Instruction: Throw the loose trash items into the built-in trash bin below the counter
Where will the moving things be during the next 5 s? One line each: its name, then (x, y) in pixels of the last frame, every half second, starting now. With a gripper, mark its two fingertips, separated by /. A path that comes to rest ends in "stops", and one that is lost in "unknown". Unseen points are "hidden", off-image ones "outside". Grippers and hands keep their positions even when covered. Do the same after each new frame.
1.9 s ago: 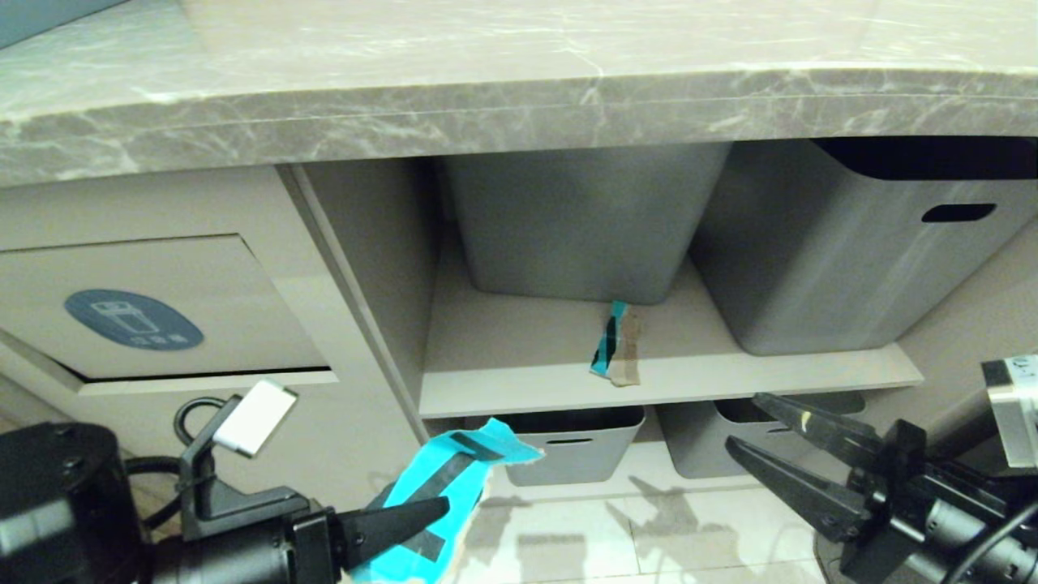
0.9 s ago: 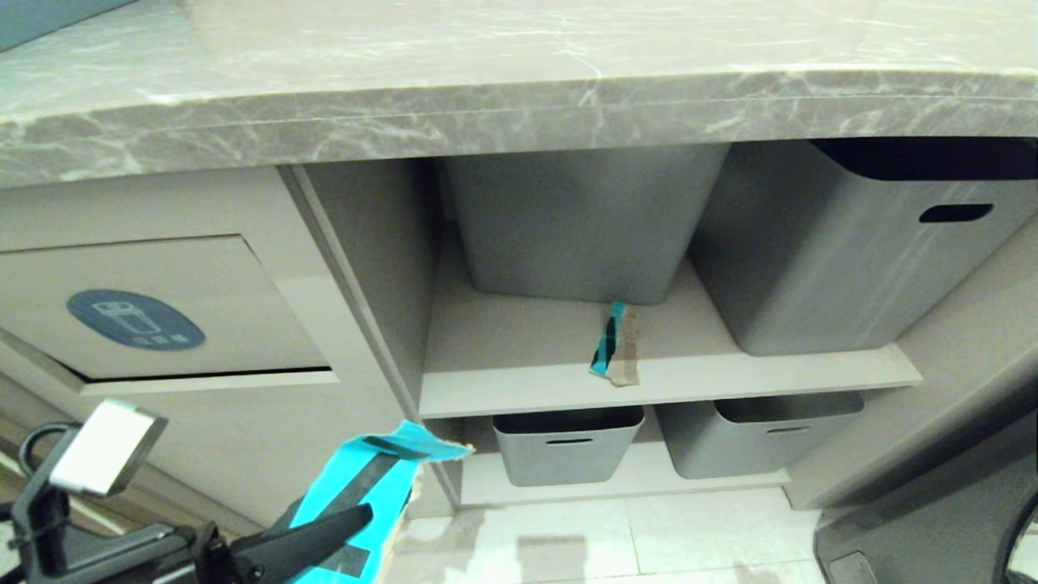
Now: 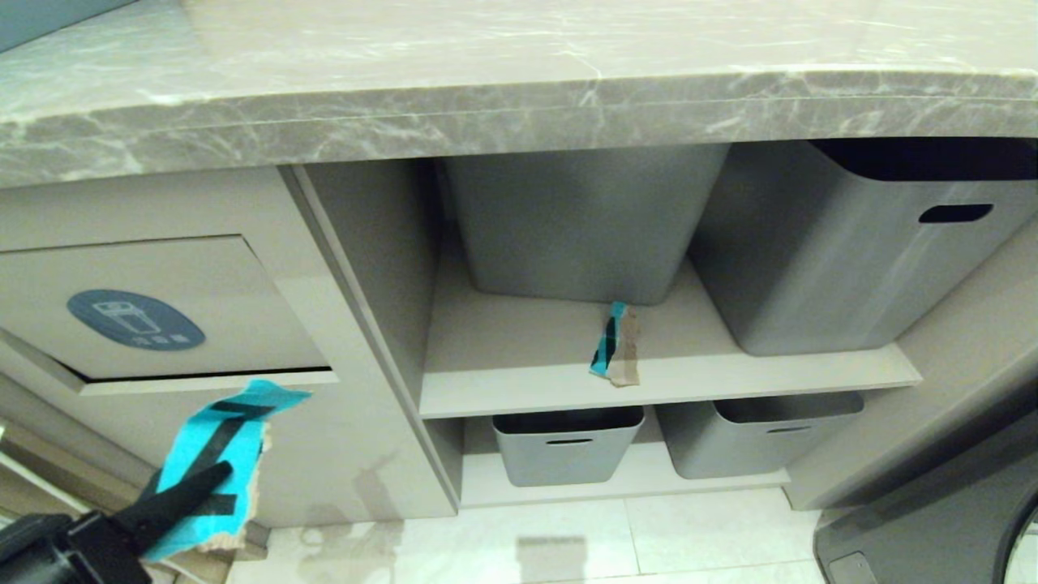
large teal cardboard scrap: (212, 466) (118, 409) (117, 414) (120, 448) (109, 447) (117, 418) (136, 390) (162, 374) (195, 362) (211, 354) (209, 342)
trash bin flap with blue label: (144, 310) (144, 310) (144, 310) (144, 310) (144, 310) (144, 310) (144, 310) (145, 308) (149, 299) (151, 295) (154, 289)
robot's left gripper: (220, 455)/(222, 455) (107, 409)/(110, 408) (113, 409)/(116, 409) (113, 442)/(116, 442) (100, 438)/(103, 438) (120, 403)/(122, 403) (133, 389)/(136, 389) (162, 370)/(164, 370) (194, 362)/(197, 361) (208, 360)/(210, 360) (202, 344)/(204, 344)

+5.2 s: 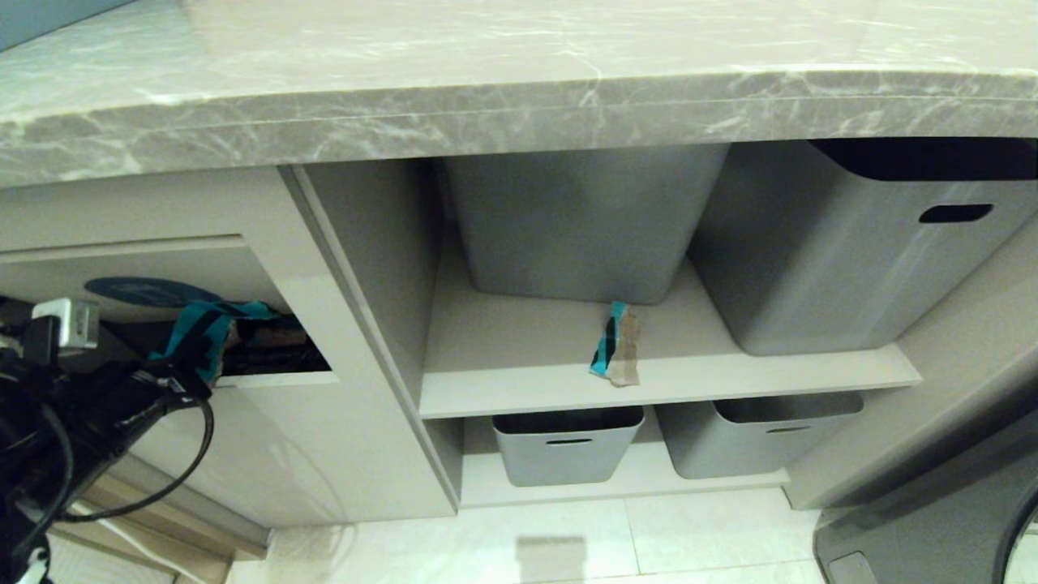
large teal cardboard scrap: (208, 336) (213, 341) (219, 346) (227, 343) (232, 341) (232, 343) (232, 345) (248, 350) stops
robot's left gripper: (201, 335)/(203, 335) (202, 332)/(204, 332) (181, 335)/(226, 327) (180, 331)/(242, 320) (191, 325)/(256, 322) (188, 327)/(254, 321) (186, 327)/(248, 314) (159, 333)/(225, 308) (156, 332)/(229, 314) (156, 320)/(229, 302) (146, 347)/(222, 327)

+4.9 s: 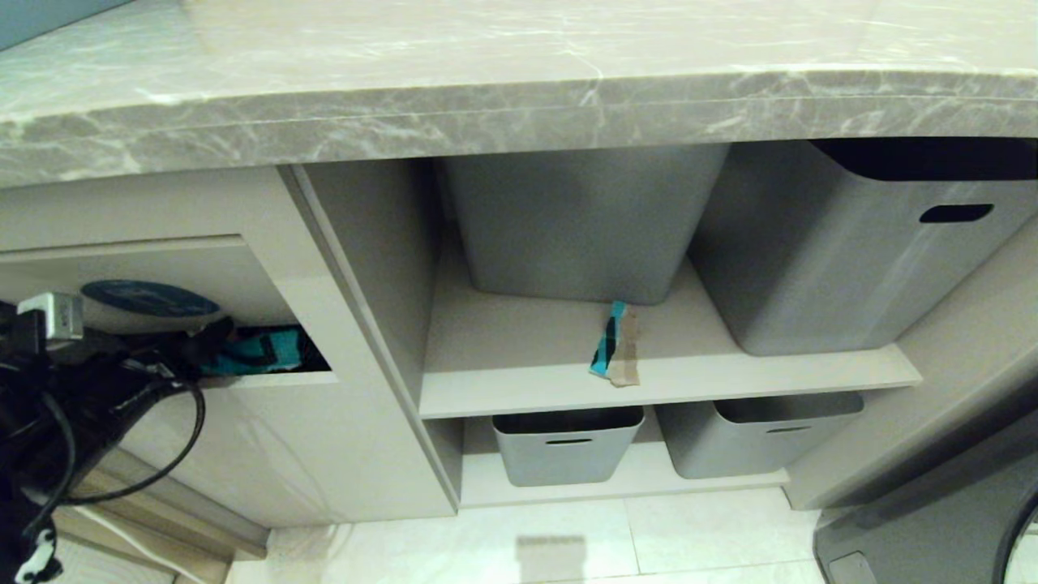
large teal cardboard scrap: (250, 352) (230, 366) stops
robot's left gripper: (152, 336)/(226, 316) (109, 381)/(195, 358) (49, 412)/(148, 388) (27, 464)/(133, 479) outside outside outside outside outside outside outside

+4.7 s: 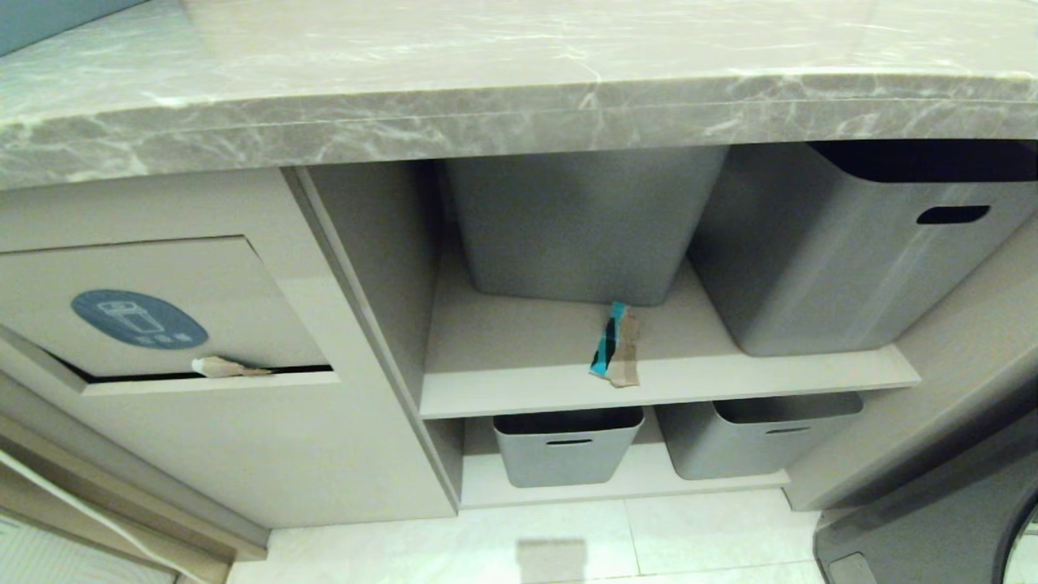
large teal cardboard scrap: (227, 368) (227, 368) (232, 369) (249, 373) (267, 367) (288, 337) (307, 311) stops
trash bin flap with blue label: (146, 310) (146, 310) (152, 312) (176, 318) (200, 312) (228, 284) (253, 260) stops
robot's left gripper: outside outside outside outside outside outside outside outside (194, 386)/(196, 385) (292, 345)/(293, 345) (313, 313)/(314, 313)

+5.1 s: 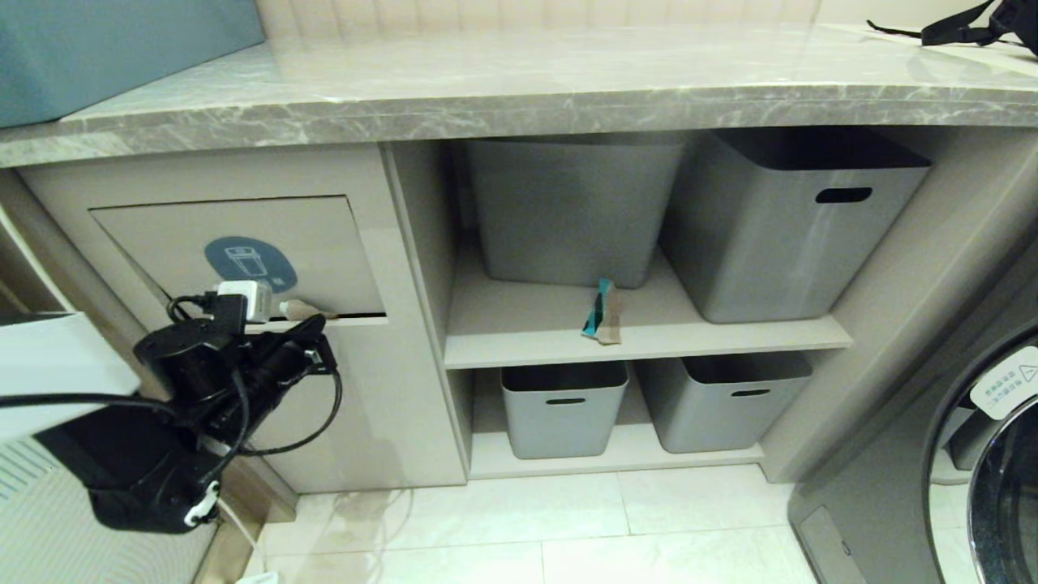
large teal cardboard scrap: (303, 310) (303, 310) (303, 310) (304, 308) (307, 299) (308, 294) (316, 290) (321, 287) hidden hidden hidden
robot's left gripper: (315, 312)/(317, 312) (318, 294)/(320, 294) (300, 302)/(302, 302) (297, 310)/(298, 310) (308, 296)/(309, 295) (307, 299)/(309, 298) (317, 280)/(319, 279) (329, 288)/(331, 287) (312, 297)/(313, 296) (304, 292)/(305, 291) (307, 274)/(308, 273)

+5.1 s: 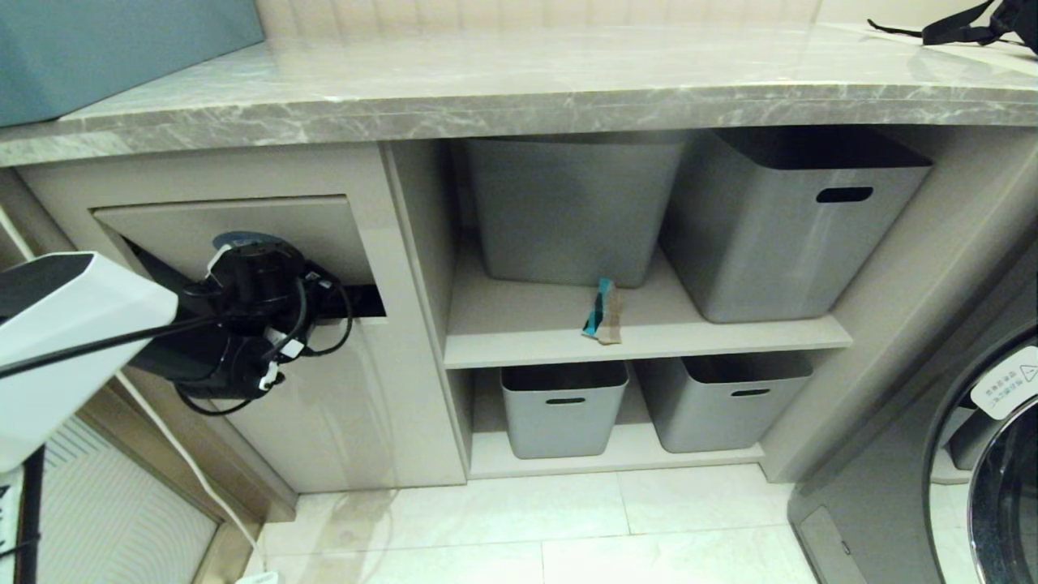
robot's left gripper: (308, 275)/(309, 274) (305, 296)/(306, 295) (303, 285)/(304, 284) (307, 294)/(308, 293) (313, 284)/(314, 283) (312, 287)/(312, 285) (313, 287)/(313, 285) (313, 286)/(313, 285) (298, 315)/(299, 313) (238, 293)/(239, 291) (315, 389)/(316, 388)

